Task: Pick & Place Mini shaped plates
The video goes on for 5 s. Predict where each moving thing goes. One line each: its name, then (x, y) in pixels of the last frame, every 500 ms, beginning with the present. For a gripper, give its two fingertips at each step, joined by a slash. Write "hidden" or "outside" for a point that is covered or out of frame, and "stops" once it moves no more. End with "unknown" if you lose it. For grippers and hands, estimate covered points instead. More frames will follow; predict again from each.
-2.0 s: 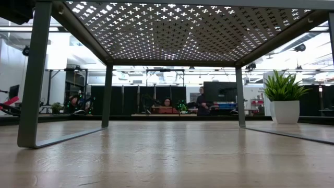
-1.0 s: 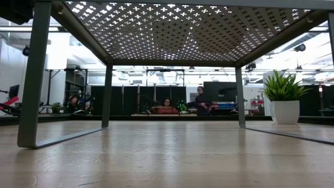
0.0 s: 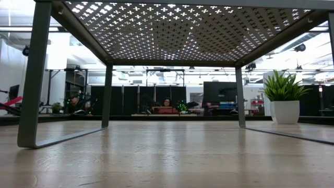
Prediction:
black robot gripper: outside outside outside outside (11, 104)/(1, 104) outside outside outside (1, 129)/(0, 125) stops

